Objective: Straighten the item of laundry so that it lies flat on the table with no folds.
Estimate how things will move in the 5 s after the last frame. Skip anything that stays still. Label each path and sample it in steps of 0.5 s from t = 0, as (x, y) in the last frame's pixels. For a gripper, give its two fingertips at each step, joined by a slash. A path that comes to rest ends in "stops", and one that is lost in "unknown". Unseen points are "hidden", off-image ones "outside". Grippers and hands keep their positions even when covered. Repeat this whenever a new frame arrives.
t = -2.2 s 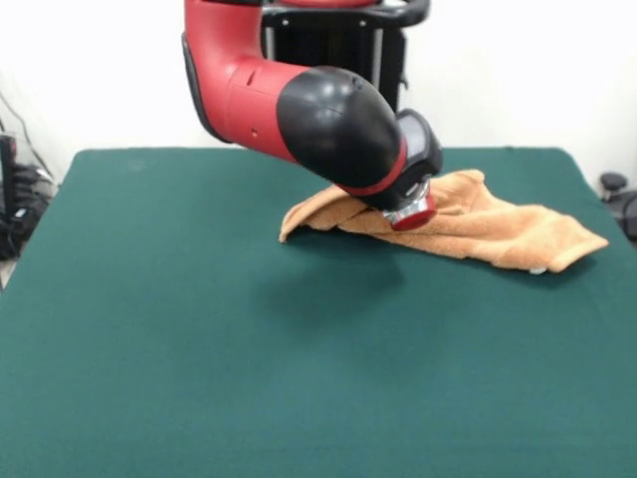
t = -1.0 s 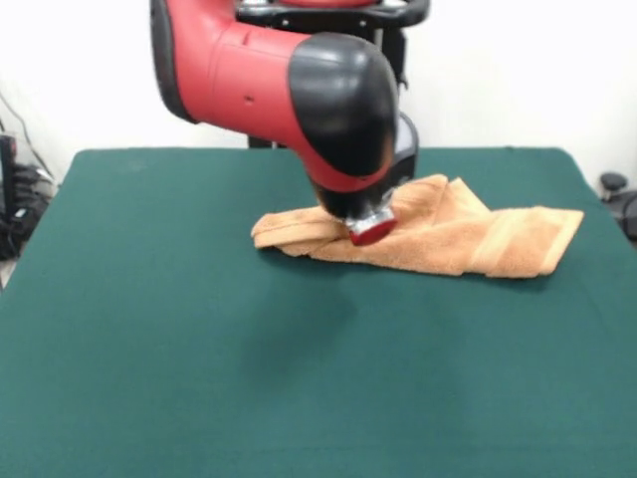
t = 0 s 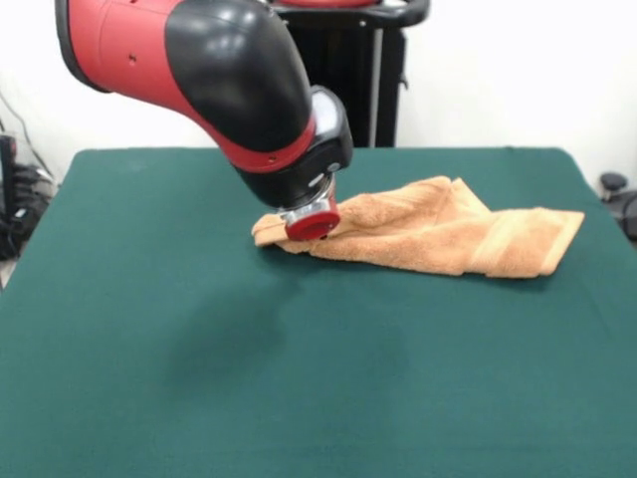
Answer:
gripper: (317, 233)/(317, 233) (309, 248)/(309, 248) (301, 267)/(301, 267) (304, 283)/(293, 255) (304, 244)/(293, 215) (295, 185)/(283, 155) (275, 233)/(266, 204) (272, 289)/(265, 261) (276, 287)/(268, 259) (274, 288)/(265, 260) (263, 276)/(251, 249)

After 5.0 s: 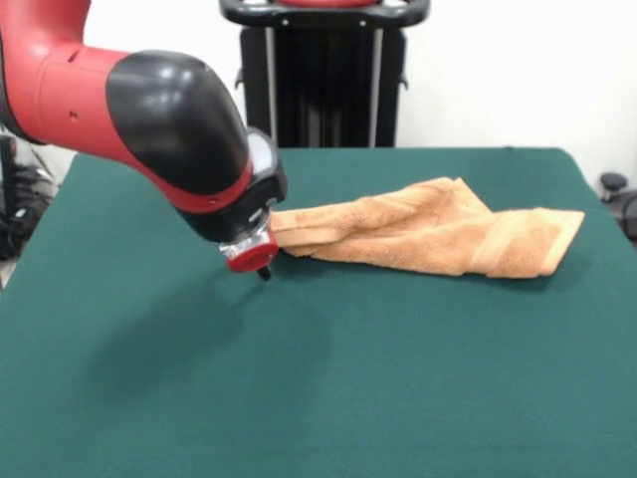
gripper: (267, 280)/(255, 252) (236, 256)/(223, 228) (228, 243)/(217, 214) (241, 237)/(232, 207) (281, 237)/(272, 209) (284, 265)/(276, 237) (290, 270)/(283, 243) (328, 269)/(319, 242) (337, 270)/(329, 243) (358, 234)/(351, 218) (356, 222)/(356, 222)

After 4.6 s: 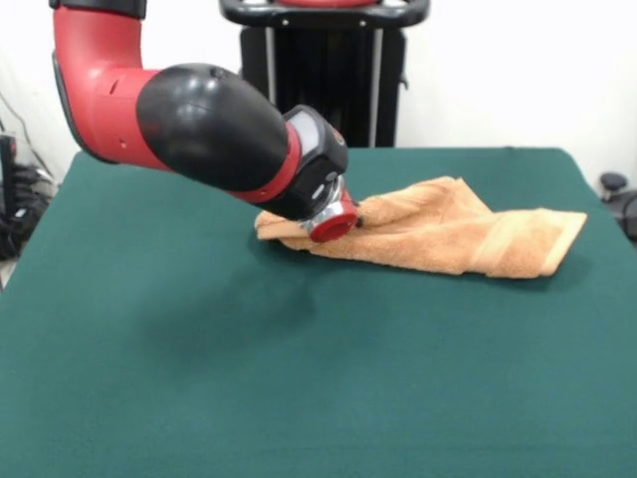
orange towel: (429, 231) (428, 233) (400, 240) (369, 262) (336, 264) (318, 250) (311, 240) (263, 243) (237, 250) stops
gripper: (356, 220)/(356, 220) (354, 225)/(354, 224) (323, 273)/(323, 273) (276, 317)/(276, 317) (227, 309)/(227, 308) (226, 258)/(226, 258) (226, 226)/(226, 226) (146, 210)/(144, 206) (119, 194)/(104, 158) (107, 206)/(94, 171) (93, 245)/(82, 213)

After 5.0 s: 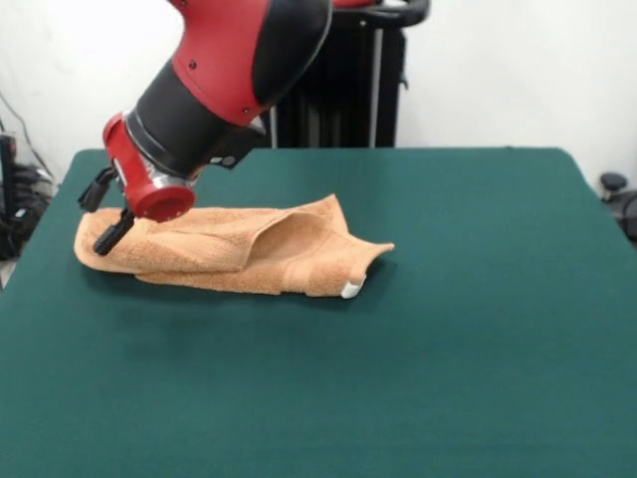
gripper: (93, 246)/(82, 215) (107, 255)/(93, 224) (159, 304)/(143, 275) (212, 341)/(194, 314) (257, 355)/(238, 329) (310, 335)/(295, 307) (338, 297)/(326, 266) (310, 301)/(300, 270) (273, 298)/(266, 267) (258, 273)/(255, 242) (246, 266)/(243, 234)

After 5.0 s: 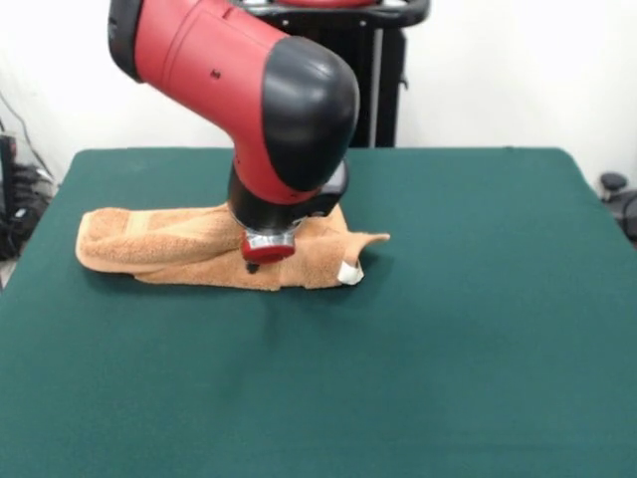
orange towel: (235, 246) (233, 248) (221, 248) (197, 244) (187, 255) (180, 268) (183, 264) (193, 243) (191, 220) (161, 237) (147, 263)
gripper: (247, 265)/(244, 234) (226, 277)/(219, 244) (164, 282)/(155, 249) (100, 280)/(89, 246) (79, 326)/(67, 292) (88, 381)/(79, 349) (99, 368)/(90, 337) (119, 278)/(125, 247) (93, 212)/(97, 178) (22, 194)/(25, 156) (36, 245)/(46, 215)

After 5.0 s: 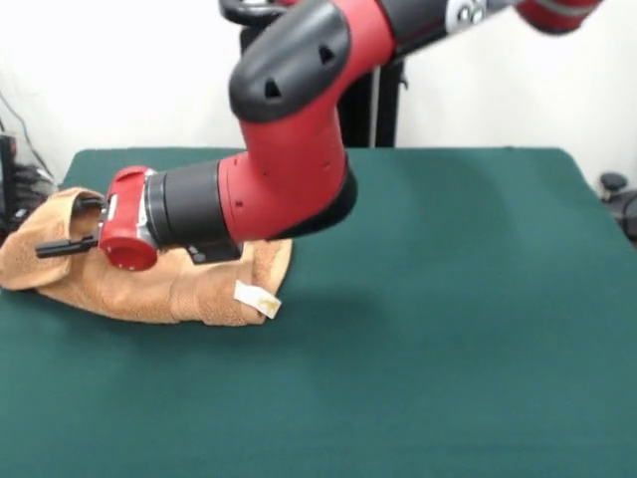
orange towel: (147, 263) (145, 263) (141, 271) (132, 276) (119, 284) (109, 294) (93, 303) (88, 307) stops
gripper: (36, 245)/(46, 215) (22, 248)/(31, 221) (7, 310)/(8, 283) outside outside outside outside outside (46, 471)/(67, 440) outside/(181, 454) (137, 395)/(150, 362)

